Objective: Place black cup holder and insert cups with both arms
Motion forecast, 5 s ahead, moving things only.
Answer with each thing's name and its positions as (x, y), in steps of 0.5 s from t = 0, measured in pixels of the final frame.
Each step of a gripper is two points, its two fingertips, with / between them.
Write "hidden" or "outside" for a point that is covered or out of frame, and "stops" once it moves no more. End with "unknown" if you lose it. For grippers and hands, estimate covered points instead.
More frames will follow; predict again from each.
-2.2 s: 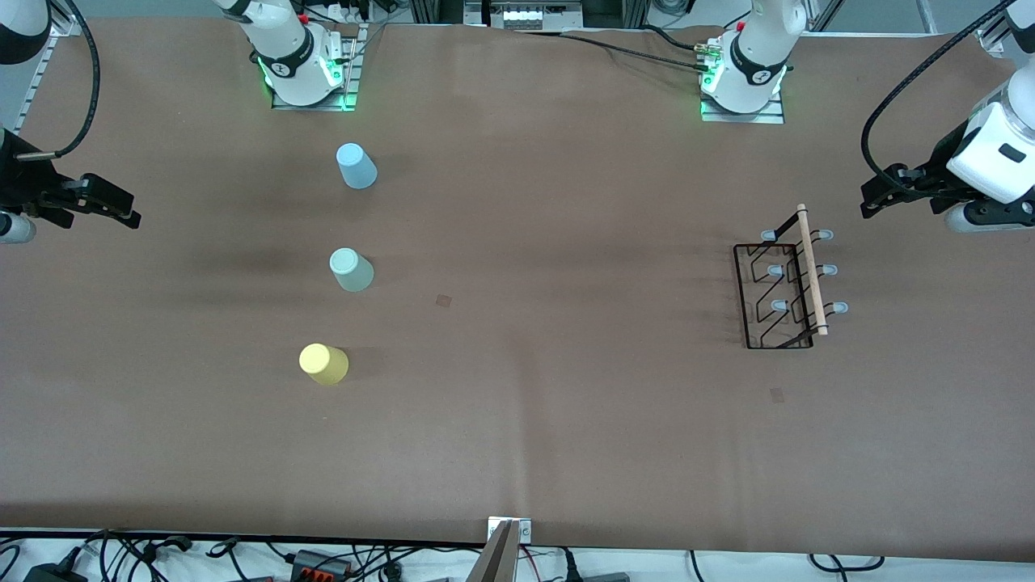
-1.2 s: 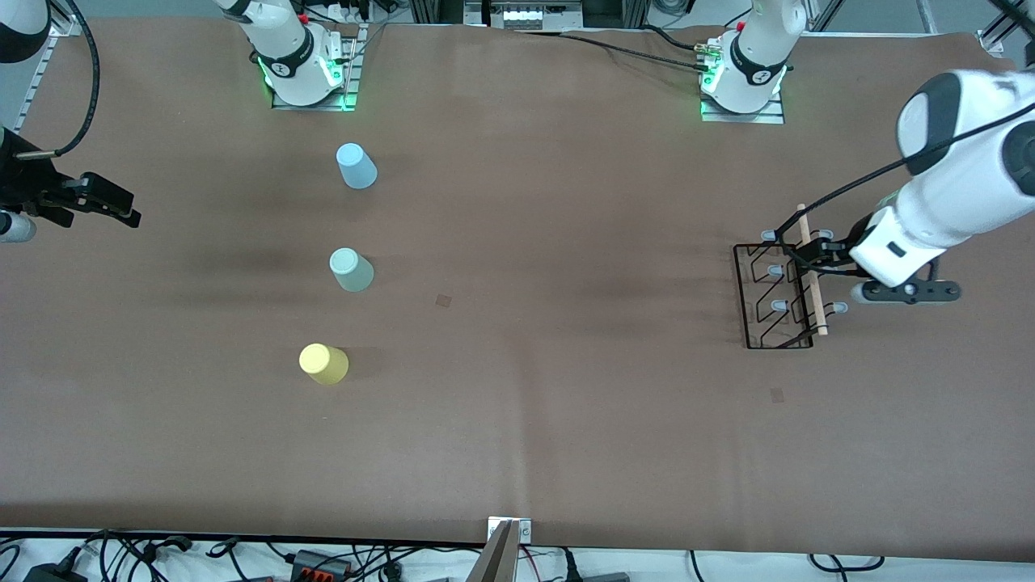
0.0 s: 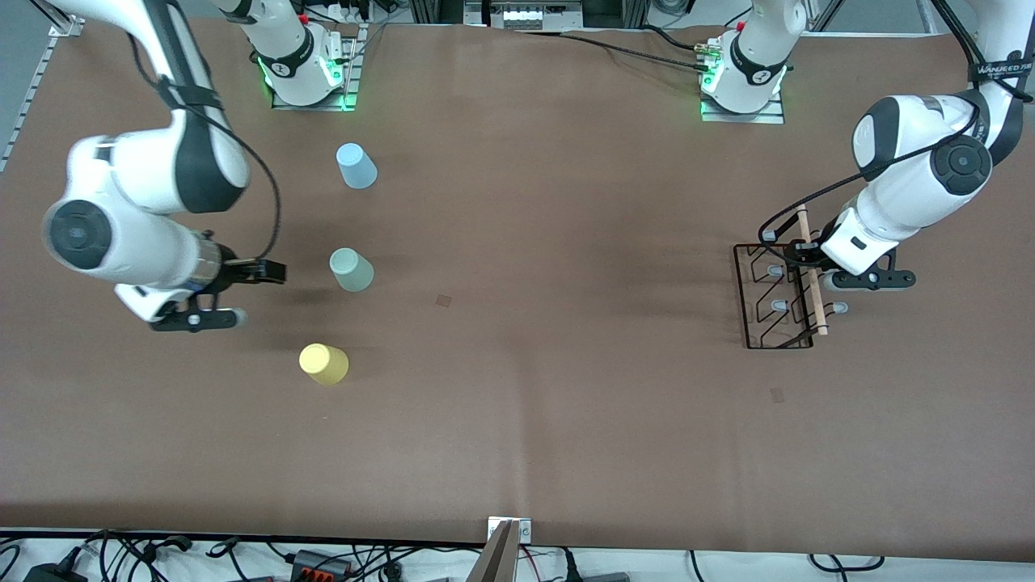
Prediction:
black wire cup holder with wooden handle: (786, 286) (772, 282) (751, 277) (620, 263) (551, 256) (535, 262) stops
pale green cup: (351, 268) (351, 268) (351, 268) (351, 268) (351, 268) (351, 268) (348, 267) (385, 254) (453, 225) (487, 215) (493, 219)
robot's left gripper: (790, 266)/(822, 265) (798, 265)/(806, 264) (758, 253)/(766, 253) (630, 228)/(638, 228) (545, 225)/(553, 224) (526, 239)/(535, 238) (554, 241)/(593, 233) (633, 266)/(686, 258) (680, 270)/(737, 272) (776, 275)/(835, 276) (868, 242)/(933, 237)
robot's right gripper: (228, 281)/(277, 279) (287, 276)/(333, 276) (312, 275)/(356, 276) (320, 269)/(362, 273) (321, 265)/(363, 269) (323, 262)/(362, 266) (328, 259)/(357, 262) (342, 263)/(375, 263) (428, 216)/(462, 214) (463, 200)/(495, 198) (472, 200)/(504, 200)

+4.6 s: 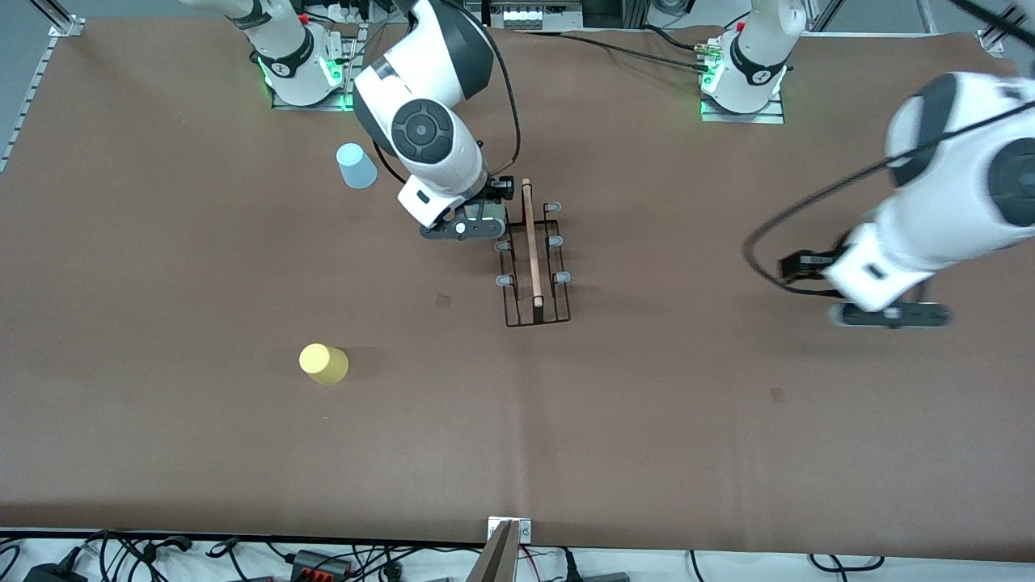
yellow cup: (323, 364) (323, 364) (323, 364) (323, 364) (323, 364) (323, 364) (323, 364) (323, 364) (360, 347) (424, 317) (488, 287)
robot's left gripper: (790, 276)/(849, 276) (869, 240)/(935, 235) (866, 237)/(931, 228) (863, 225)/(926, 216) stops
robot's right gripper: (464, 200)/(496, 199) (473, 200)/(505, 200) (476, 206)/(512, 206) (439, 238)/(487, 248) (310, 334)/(353, 351) (278, 364)/(323, 373) (290, 364)/(334, 369) (296, 362)/(336, 366) (319, 354)/(351, 353) (406, 307)/(441, 300) (482, 270)/(517, 264)

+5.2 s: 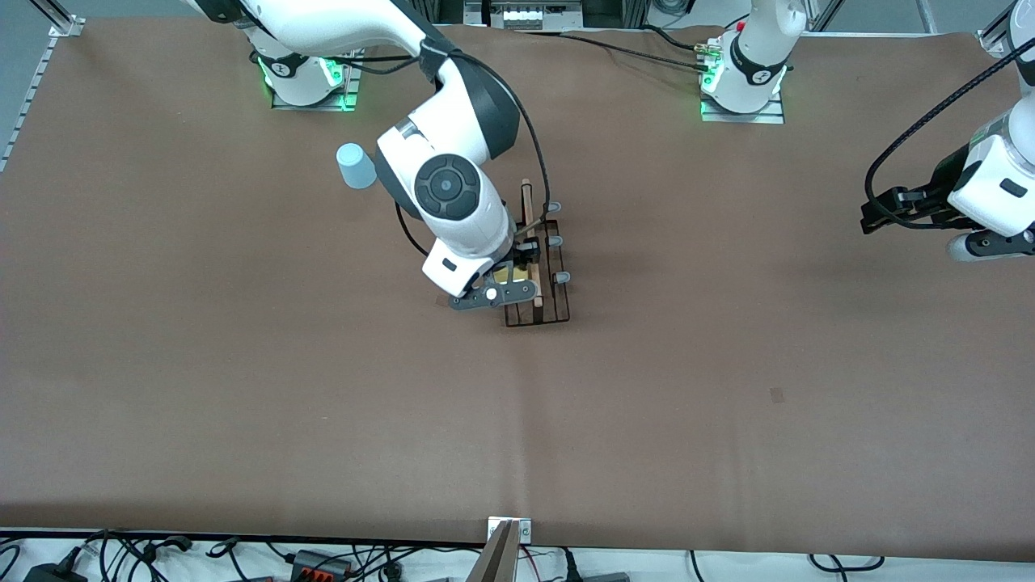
robot's right gripper: (486, 272)/(521, 266) (486, 275)/(520, 270) (486, 277)/(519, 272) (482, 282)/(524, 275) (437, 293)/(489, 289) (358, 315)/(412, 321) (278, 332)/(336, 343) (141, 322)/(199, 332) (56, 283)/(116, 288) (69, 262)/(131, 266) (78, 220)/(140, 222)

